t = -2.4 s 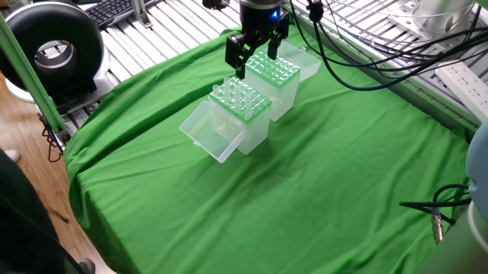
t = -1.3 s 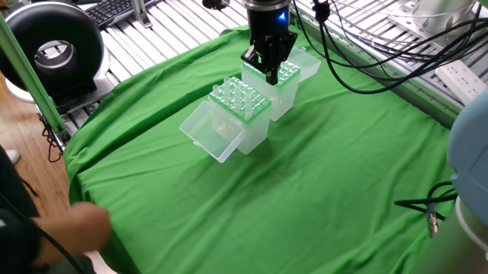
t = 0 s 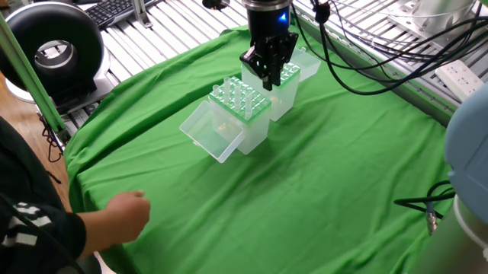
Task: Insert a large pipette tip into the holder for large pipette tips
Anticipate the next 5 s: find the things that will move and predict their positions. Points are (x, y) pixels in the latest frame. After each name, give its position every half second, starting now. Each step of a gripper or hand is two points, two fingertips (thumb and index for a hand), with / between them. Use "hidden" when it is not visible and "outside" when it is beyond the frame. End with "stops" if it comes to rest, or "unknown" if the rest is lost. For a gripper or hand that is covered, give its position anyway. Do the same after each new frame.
human hand: (142, 193)/(149, 203) (142, 188)/(153, 196) (159, 174)/(172, 183) (171, 164)/(185, 175) (190, 150)/(204, 167) (201, 145)/(211, 164) (205, 144)/(214, 163) (211, 145)/(219, 164) stops
gripper: (268, 89)/(277, 84) (265, 91)/(275, 86) (256, 94)/(266, 89) (251, 98)/(261, 92) (252, 98)/(262, 92) (252, 103)/(263, 96) (250, 108)/(261, 102) (248, 115)/(259, 108) (251, 117)/(259, 112) (253, 117)/(256, 115) (252, 113)/(253, 113)

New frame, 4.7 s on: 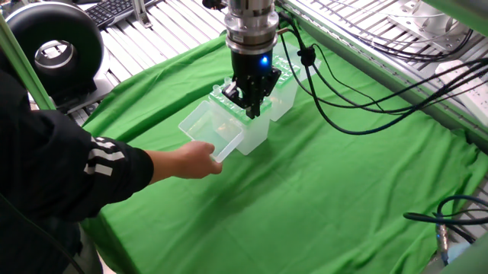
large clear pipette tip: hidden (246, 115) (245, 108) (247, 98) (254, 91) (255, 88) (250, 85) (256, 73) (269, 57) (274, 57) (279, 57)
gripper: (254, 116)/(255, 115) (250, 109)/(251, 109) (249, 95)/(250, 95) (255, 82)/(255, 82) (263, 75)/(263, 75) (264, 72)/(264, 71) (258, 67)/(258, 67) (262, 59)/(262, 59) (279, 41)/(280, 41) (287, 40)/(287, 40) (290, 38)/(291, 38)

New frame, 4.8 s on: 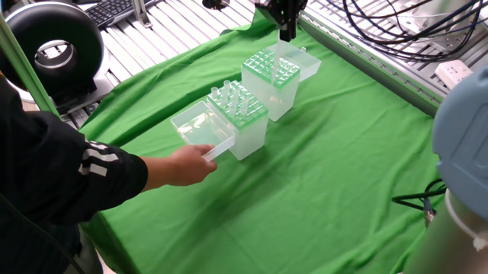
large clear pipette tip: (278, 58) (282, 53) (287, 46) (291, 41) (293, 42) (296, 42) (296, 41) (294, 36) (292, 33) (297, 36) (297, 38)
gripper: (288, 40)/(288, 39) (296, 33)/(296, 32) (302, 27)/(302, 27) (300, 28)/(300, 28) (303, 27)/(303, 27) (306, 29)/(306, 28) (305, 29)/(305, 29) (306, 22)/(306, 22) stops

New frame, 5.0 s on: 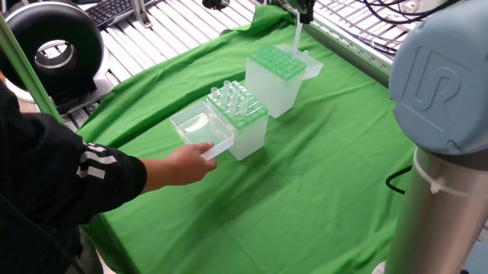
large clear pipette tip: (297, 38) (295, 37) (293, 37) (291, 38) (292, 39) (293, 40) (293, 44) (291, 51) (286, 64) (284, 71) (283, 76)
clear tip box with green rack: (226, 126) (226, 126) (226, 126) (226, 126) (225, 126) (226, 126) (226, 126) (226, 126) (226, 126) (232, 131) (249, 145)
human hand: (213, 145)/(216, 161) (213, 145)/(216, 161) (213, 145)/(216, 161) (214, 141)/(227, 162) (208, 146)/(224, 162) (204, 147)/(217, 161) (205, 148)/(216, 162) (208, 147)/(217, 161) (214, 143)/(219, 160) (223, 148)/(227, 166) (241, 166)/(243, 183)
gripper: (305, 23)/(305, 23) (303, 23)/(303, 23) (304, 22)/(304, 21) (301, 23)/(301, 22) (301, 24)/(301, 24) (302, 25)/(302, 25) (303, 28)/(303, 28) (298, 38)/(299, 37) (292, 56)/(299, 48) (291, 58)/(297, 51) (279, 68)/(287, 62)

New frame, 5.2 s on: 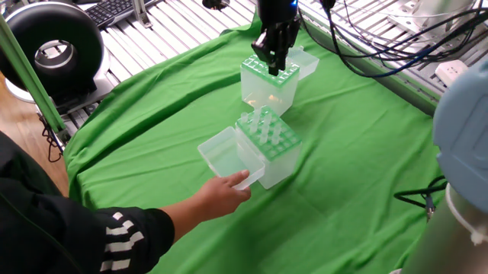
clear tip box with green rack: (256, 151) (256, 151) (257, 152) (257, 153) (251, 147) (239, 137) (235, 132) (232, 129) stops
human hand: (248, 173)/(249, 190) (247, 173)/(248, 191) (245, 177)/(247, 194) (246, 180)/(247, 196) (240, 173)/(242, 189) (231, 161)/(234, 176) (229, 156)/(233, 170) (230, 153)/(233, 166) stops
gripper: (274, 74)/(282, 69) (271, 78)/(279, 68) (265, 85)/(273, 77) (260, 99)/(269, 90) (254, 102)/(262, 93) (253, 103)/(262, 93) (250, 104)/(259, 95) (248, 111)/(257, 102) (249, 113)/(258, 104) (251, 116)/(259, 107) (251, 118)/(259, 110)

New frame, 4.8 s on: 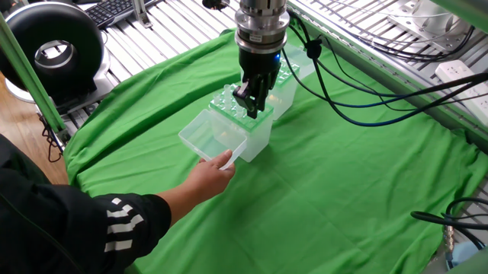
human hand: (230, 152)/(233, 166) (230, 152)/(233, 166) (230, 153)/(233, 167) (230, 152)/(232, 165) (230, 152)/(232, 167) (230, 153)/(232, 168) (229, 154)/(231, 169) (227, 153)/(228, 171) stops
gripper: (251, 116)/(259, 108) (251, 119)/(259, 111) (252, 120)/(257, 115) (253, 118)/(257, 115) (245, 122)/(255, 113) (244, 120)/(253, 113) (247, 118)/(253, 112) (250, 115)/(255, 110) (252, 108)/(256, 105) (252, 90)/(256, 87) (256, 68)/(259, 66)

